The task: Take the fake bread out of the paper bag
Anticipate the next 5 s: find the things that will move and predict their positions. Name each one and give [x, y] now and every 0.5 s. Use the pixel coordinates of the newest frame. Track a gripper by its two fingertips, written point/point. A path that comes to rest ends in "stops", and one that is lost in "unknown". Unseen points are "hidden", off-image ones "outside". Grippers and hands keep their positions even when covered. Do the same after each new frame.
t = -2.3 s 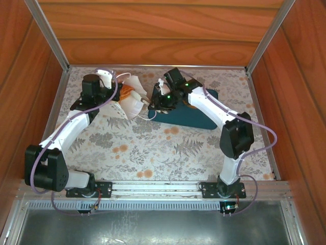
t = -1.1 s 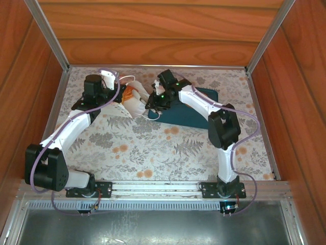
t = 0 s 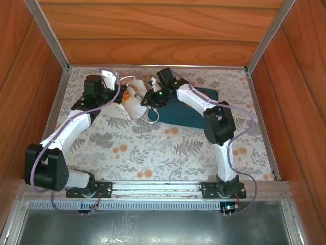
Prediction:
tongs with white tips: [142, 100] [144, 100] [147, 99] [151, 100] [168, 99] [180, 99] [182, 102] [177, 106] [175, 104] [175, 105] [180, 104]
triangular reddish-orange pastry: [125, 93] [126, 93] [129, 91] [134, 88] [150, 85] [163, 83] [168, 87] [164, 94] stops
robot's left gripper: [127, 86]/[127, 86] [126, 86]/[126, 86] [122, 83]/[123, 83] [120, 82]/[121, 82] [119, 80]/[119, 80] stops
robot's right gripper: [141, 105]/[146, 106] [143, 105]/[146, 105] [147, 104]/[150, 105] [151, 104]/[154, 105] [166, 105]/[169, 106] [181, 104]/[183, 106] [179, 105]/[181, 107] [175, 109]/[177, 112] [173, 107]/[175, 109] [172, 109]/[176, 112] [175, 107]/[180, 111]

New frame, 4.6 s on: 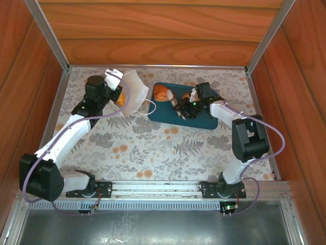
tongs with white tips: [176, 106] [181, 103] [178, 101] [157, 100] [150, 100] [143, 101] [137, 100] [139, 100] [147, 101] [155, 102] [168, 105]
golden croissant: [119, 97] [119, 98] [119, 99] [119, 99] [120, 99] [120, 99] [121, 100] [125, 97] [132, 93] [139, 89] [153, 93]
robot's left gripper: [117, 79]/[117, 79] [117, 79]/[117, 79] [117, 82]/[117, 82] [118, 82]/[118, 82] [119, 84]/[119, 84] stops
robot's right gripper: [173, 109]/[177, 113] [176, 107]/[181, 111] [177, 107]/[182, 110] [158, 111]/[162, 111] [146, 112]/[151, 112] [138, 109]/[145, 108] [134, 108]/[140, 107] [133, 108]/[137, 107] [141, 109]/[145, 108] [157, 109]/[161, 109] [179, 112]/[183, 113]

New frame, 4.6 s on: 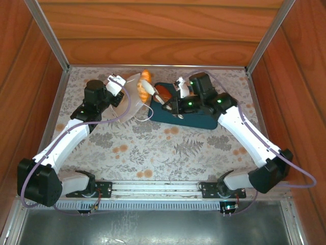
tongs with white tips: [161, 100] [170, 107] [178, 114] [181, 116] [182, 119] [187, 124] [184, 126] [176, 124] [170, 117] [166, 108] [152, 112]
golden croissant: [145, 86] [155, 94] [166, 102] [171, 106] [173, 110] [173, 110] [172, 110] [169, 108] stops
robot's left gripper: [120, 84]/[121, 84] [121, 84]/[121, 84] [121, 84]/[121, 84] [120, 84]/[120, 84] [120, 84]/[120, 84] [120, 84]/[120, 84] [120, 84]/[121, 84] [120, 84]/[120, 84] [121, 86]/[121, 86] [125, 88]/[125, 88] [126, 93]/[126, 93]
robot's right gripper: [162, 108]/[165, 108] [180, 115]/[183, 117] [181, 121]/[183, 124] [177, 119]/[179, 122] [179, 125]/[183, 130] [186, 125]/[188, 128] [182, 131]/[185, 133] [172, 127]/[174, 129] [169, 122]/[171, 123] [167, 119]/[169, 119] [147, 119]/[151, 119]

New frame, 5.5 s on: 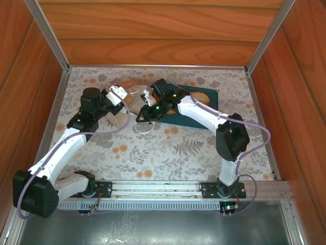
tongs with white tips: [139, 115] [134, 114] [132, 117] [132, 118] [131, 116] [129, 114] [129, 114] [126, 112] [132, 116] [138, 112] [139, 108]
robot's right gripper: [137, 121]/[141, 121] [132, 120]/[137, 119] [129, 123]/[133, 121] [131, 123]/[137, 121] [126, 120]/[131, 118] [128, 120]/[134, 118] [129, 121]/[134, 119] [127, 119]/[130, 118] [132, 122]/[136, 121] [138, 118]/[141, 117] [140, 113]/[145, 113]

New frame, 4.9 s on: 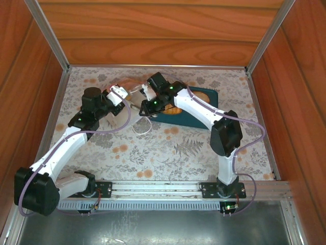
paper bag with white handles: [124, 103] [125, 102] [125, 100] [128, 98] [130, 97] [130, 95] [129, 94] [128, 95] stops
tongs with white tips: [140, 109] [138, 106] [135, 104] [135, 104] [137, 104] [136, 103] [135, 104] [137, 104] [138, 104] [141, 104] [143, 104]
robot's left gripper: [126, 93]/[126, 93] [128, 94]/[128, 94] [128, 94]/[128, 94] [130, 87]/[130, 87] [129, 86]/[129, 86] [130, 87]/[130, 87] [131, 89]/[131, 89] [131, 90]/[131, 90] [131, 89]/[131, 89] stops
robot's right gripper: [140, 115]/[144, 114] [141, 112]/[147, 111] [137, 110]/[143, 109] [138, 112]/[143, 112] [138, 109]/[143, 110] [138, 107]/[143, 107] [136, 107]/[141, 107] [138, 107]/[142, 108] [140, 109]/[143, 109] [143, 108]/[146, 107] [143, 111]/[149, 111]

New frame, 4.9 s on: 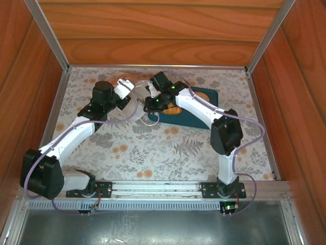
paper bag with white handles: [127, 97] [127, 97] [127, 97] [127, 97] [128, 96] [126, 95] [122, 96] [119, 96] stops
tongs with white tips: [144, 105] [138, 101] [137, 101] [137, 102] [136, 101] [137, 99] [142, 101] [147, 102] [154, 102] [170, 104] [204, 114]
round bumpy golden bread: hidden hidden hidden hidden hidden hidden hidden [127, 95] [134, 93] [150, 92] [190, 100]
robot's left gripper: [129, 88]/[129, 88] [130, 88]/[130, 88] [130, 88]/[130, 89] [129, 88]/[129, 88] [129, 88]/[129, 88] [129, 88]/[129, 88] [128, 87]/[128, 87] [124, 86]/[125, 86] [123, 85]/[123, 85] [121, 84]/[121, 84] [119, 82]/[119, 82]
robot's right gripper: [144, 110]/[149, 110] [139, 107]/[145, 106] [138, 107]/[143, 107] [138, 108]/[144, 108] [139, 108]/[144, 108] [137, 106]/[141, 106] [139, 108]/[143, 108] [146, 109]/[150, 109] [153, 109]/[157, 108] [167, 111]/[172, 110] [203, 119]/[208, 120]

